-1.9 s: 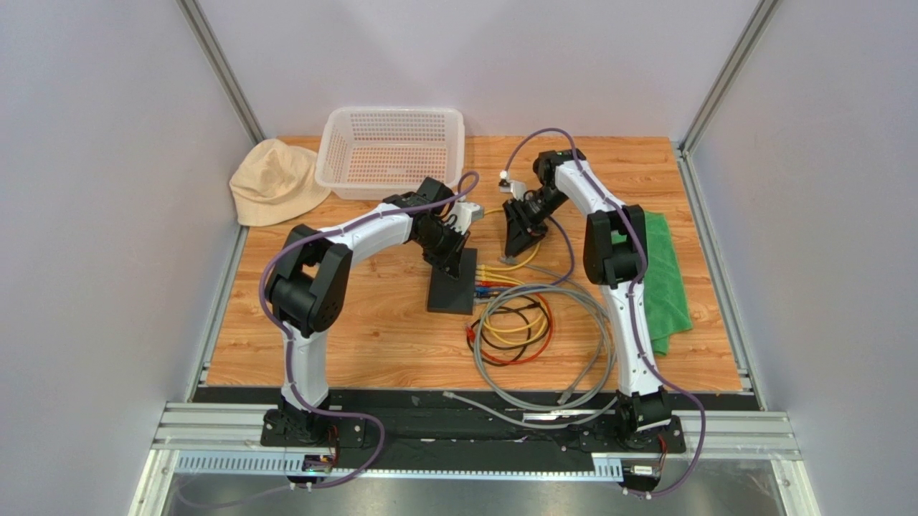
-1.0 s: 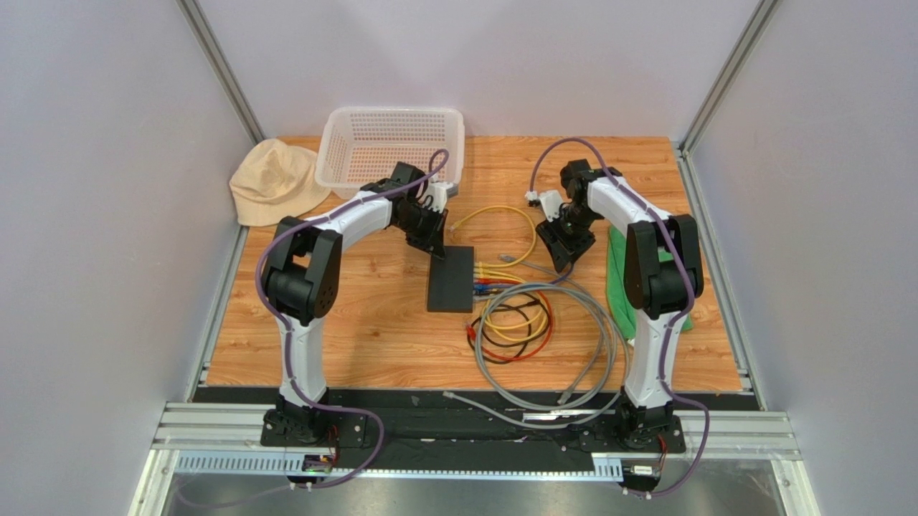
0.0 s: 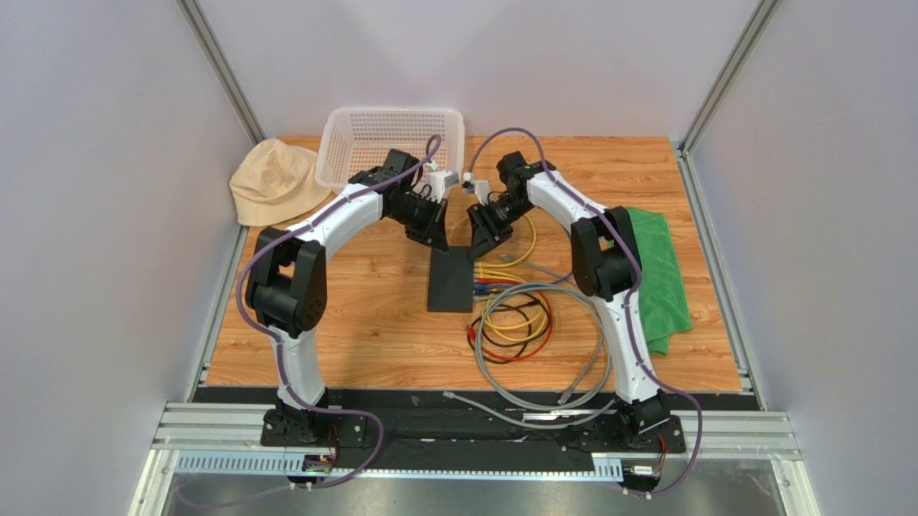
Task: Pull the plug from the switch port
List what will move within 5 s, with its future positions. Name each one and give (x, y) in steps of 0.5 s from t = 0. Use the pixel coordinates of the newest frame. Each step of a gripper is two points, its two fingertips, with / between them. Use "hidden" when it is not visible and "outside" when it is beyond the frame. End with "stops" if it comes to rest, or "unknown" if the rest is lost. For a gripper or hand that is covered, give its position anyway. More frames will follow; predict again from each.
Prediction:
yellow ethernet cable: (505, 236) (505, 236) (505, 236) (505, 236) (507, 239) (509, 239) (513, 241) (520, 244) (544, 246) (559, 245) (559, 245)
robot's left gripper: (448, 251)/(448, 251) (448, 266)/(448, 266) (448, 269)/(448, 269) (447, 268)/(447, 268) (446, 268)/(446, 268) (448, 269)/(448, 269) (448, 269)/(448, 269) (448, 269)/(448, 269) (448, 268)/(448, 268) (428, 186)/(454, 192) (307, 16)/(338, 8)
robot's right gripper: (473, 256)/(480, 253) (472, 261)/(478, 260) (476, 265)/(479, 265) (477, 264)/(477, 264) (482, 267)/(483, 267) (485, 268)/(485, 268) (494, 268)/(494, 268) (520, 266)/(524, 263) (571, 251)/(576, 247) (554, 228)/(563, 223) (548, 207)/(561, 201)

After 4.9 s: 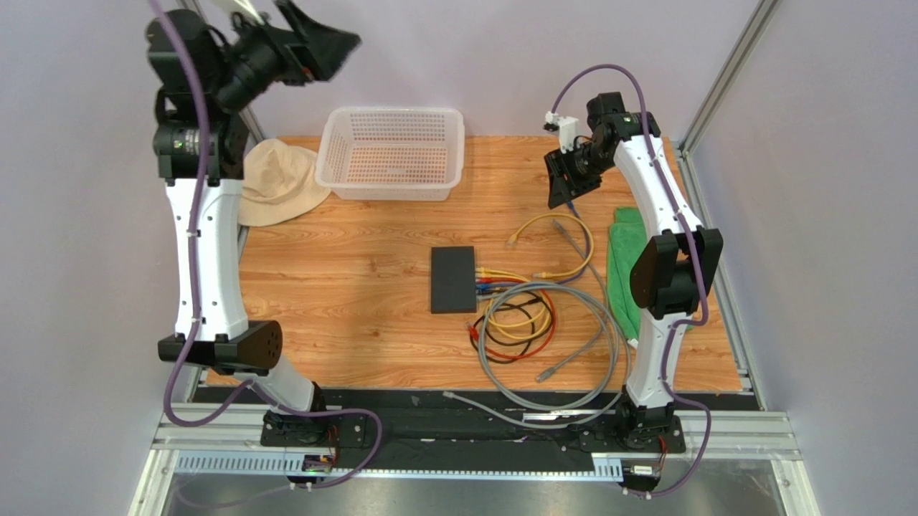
black network switch: (453, 280) (453, 280) (453, 280) (453, 280) (453, 280) (453, 280) (453, 280) (457, 258) stops
robot's left gripper: (323, 38)/(357, 34) outside outside outside (387, 170)/(412, 163) (418, 265)/(432, 274) (448, 326)/(448, 326) (430, 289)/(430, 289) (436, 251)/(442, 260) (457, 253)/(457, 253) (455, 258)/(455, 258)
robot's right gripper: (550, 206)/(563, 200) (536, 213)/(548, 208) (529, 214)/(541, 210) (525, 219)/(537, 215) (519, 226)/(531, 221) (499, 253)/(510, 251) (510, 246)/(519, 245) (508, 247)/(517, 245) (498, 235)/(509, 231) (498, 232)/(508, 232) (488, 245)/(498, 246)

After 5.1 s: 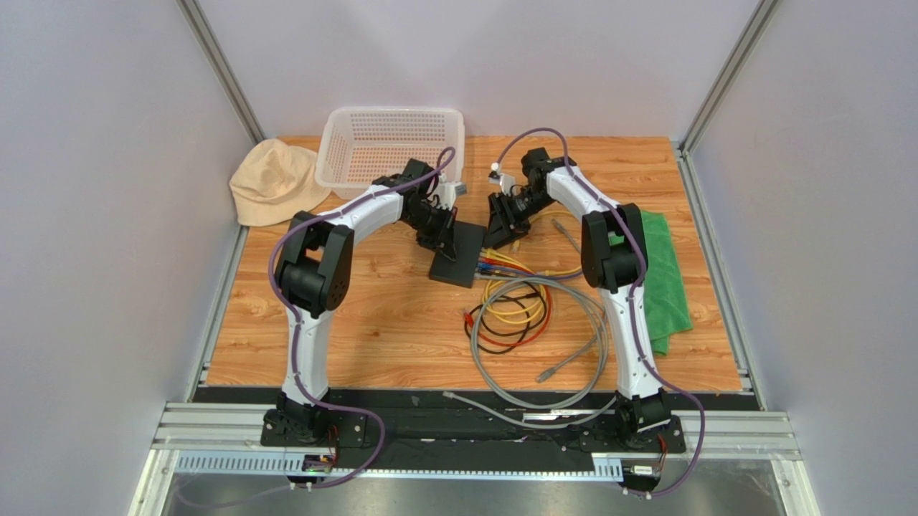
black network switch: (458, 254) (458, 254) (458, 254) (457, 254) (454, 257) (450, 262) (448, 273) (447, 275) (441, 278) stops
long yellow ethernet cable: (514, 292) (514, 292) (514, 292) (514, 292) (512, 294) (510, 298) (508, 303) (507, 304) (502, 312) (493, 321) (495, 324)
red ethernet cable: (511, 304) (511, 304) (511, 304) (511, 304) (510, 305) (508, 309) (508, 313) (507, 315) (501, 324) (491, 333) (492, 335)
black cable: (506, 315) (506, 315) (506, 315) (506, 315) (506, 316) (504, 318) (503, 321) (503, 321) (497, 327) (488, 336) (488, 338)
blue ethernet cable: (556, 257) (556, 257) (556, 257) (556, 257) (555, 258) (553, 260) (551, 265) (550, 266) (545, 273) (538, 280) (539, 281)
robot's left gripper: (455, 258)/(455, 258) (455, 259)/(455, 259) (455, 258)/(455, 258) (460, 262)/(460, 262) (462, 265)/(462, 265) (462, 265)/(462, 265) (440, 252)/(450, 256) (435, 260)/(448, 265) (448, 263)/(454, 264) stops
robot's right gripper: (485, 247)/(493, 248) (484, 251)/(488, 251) (485, 251)/(489, 251) (484, 252)/(489, 253) (482, 252)/(487, 255) (475, 256)/(482, 259) (472, 263)/(480, 267) (473, 265)/(479, 269) (469, 274)/(474, 277) (467, 286)/(468, 286) (472, 287)/(474, 287)

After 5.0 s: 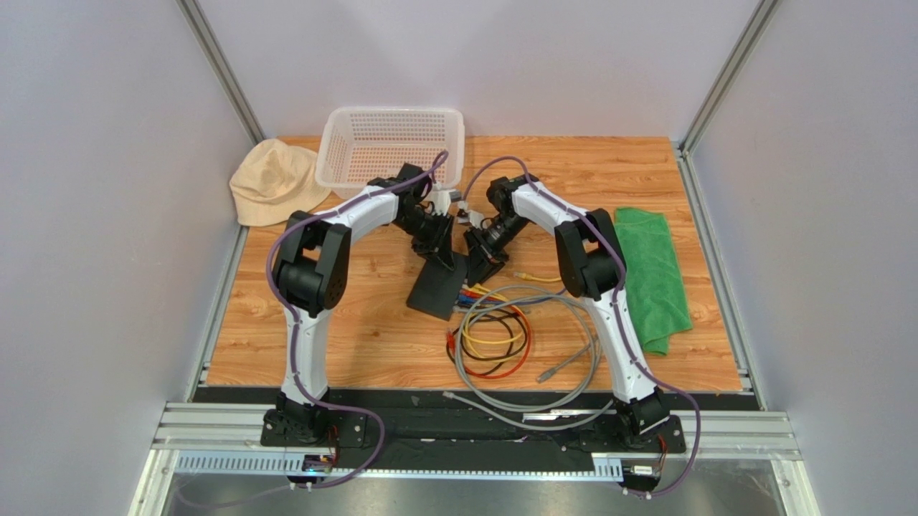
yellow ethernet cable: (554, 251) (554, 251) (554, 251) (557, 252) (575, 249) (597, 243) (597, 241) (597, 241) (597, 241) (600, 238) (620, 223)
long yellow ethernet cable: (495, 324) (495, 324) (495, 324) (497, 327) (509, 316) (520, 297) (514, 298) (514, 298) (515, 297) (531, 287) (549, 278)
red ethernet cable: (492, 335) (492, 335) (492, 335) (493, 339) (498, 334) (503, 325) (503, 325) (503, 325) (504, 324) (506, 318) (512, 314)
black cable: (488, 338) (488, 338) (488, 338) (488, 340) (493, 336) (499, 328) (499, 328) (499, 328) (499, 328) (501, 326) (506, 324)
blue ethernet cable: (539, 281) (539, 281) (539, 281) (541, 283) (547, 282) (554, 277) (554, 277) (554, 277) (554, 276) (555, 273) (561, 268)
robot's right gripper: (472, 287)/(474, 287) (469, 287)/(474, 289) (471, 288)/(471, 288) (483, 295)/(484, 295) (515, 271)/(516, 271) (548, 233)/(562, 230) (514, 258)/(523, 252) (521, 275)/(532, 265) (520, 280)/(532, 267) (549, 261)/(549, 261) (567, 238)/(579, 229)

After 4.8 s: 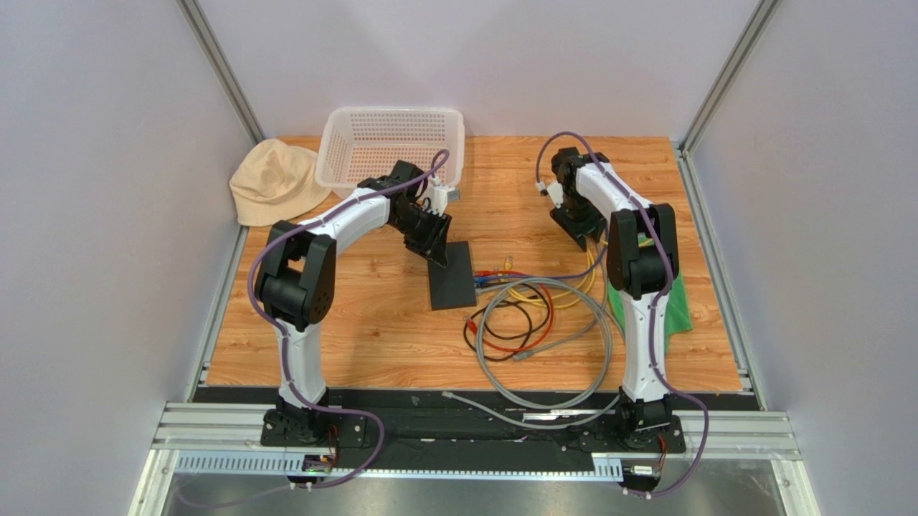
black network switch: (452, 275) (452, 275) (452, 275) (452, 275) (452, 275) (452, 275) (452, 275) (452, 275) (452, 275) (473, 265) (483, 262)
long yellow ethernet cable: (556, 281) (532, 272) (532, 272) (532, 272) (532, 272) (532, 272) (532, 272) (532, 272) (532, 272) (553, 271) (564, 270)
red ethernet cable: (512, 314) (512, 314) (512, 314) (512, 314) (512, 314) (512, 314) (512, 314) (512, 314) (512, 314) (528, 310) (536, 309)
black cable: (506, 324) (506, 324) (506, 324) (506, 324) (506, 324) (506, 324) (506, 324) (506, 324) (506, 324) (521, 317) (529, 315)
blue ethernet cable: (561, 268) (561, 268) (561, 268) (561, 268) (561, 268) (561, 268) (561, 268) (561, 268) (561, 268) (576, 265) (582, 265)
robot's right gripper: (585, 249)/(595, 241) (501, 241)/(509, 234) (477, 269)/(483, 265) (474, 277)/(480, 274) (471, 276)/(476, 275) (474, 274)/(477, 275) (475, 276)/(477, 276) (476, 277)/(477, 276) (479, 276)/(481, 275) (496, 270)/(497, 269) (512, 266)/(513, 266)

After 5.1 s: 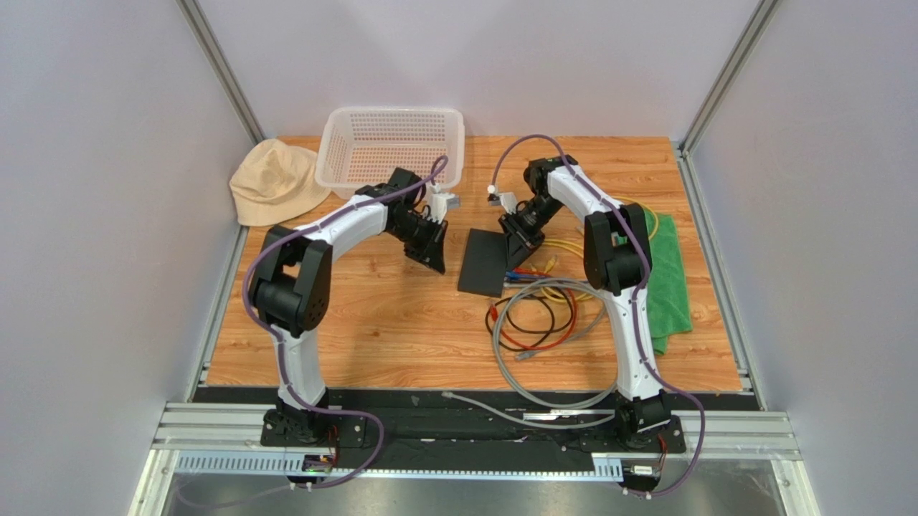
black network switch: (483, 262) (458, 284) stops
long yellow ethernet cable: (565, 269) (554, 267) (554, 267) (584, 260) stops
red ethernet cable: (536, 310) (522, 322) (528, 321) (550, 310) (536, 312) stops
robot's left gripper: (445, 272)/(445, 272) (461, 275)/(461, 275) (463, 271)/(463, 271) (463, 271)/(463, 271) (460, 271)/(460, 271) (454, 281)/(454, 281) (452, 284)/(452, 284) (453, 286)/(453, 286) stops
robot's right gripper: (510, 270)/(511, 269) (486, 284)/(487, 284) (503, 278)/(503, 278) (564, 241)/(564, 241) (537, 227)/(550, 223) (484, 285)/(490, 281) (485, 288)/(490, 287) (482, 292)/(486, 292) stops

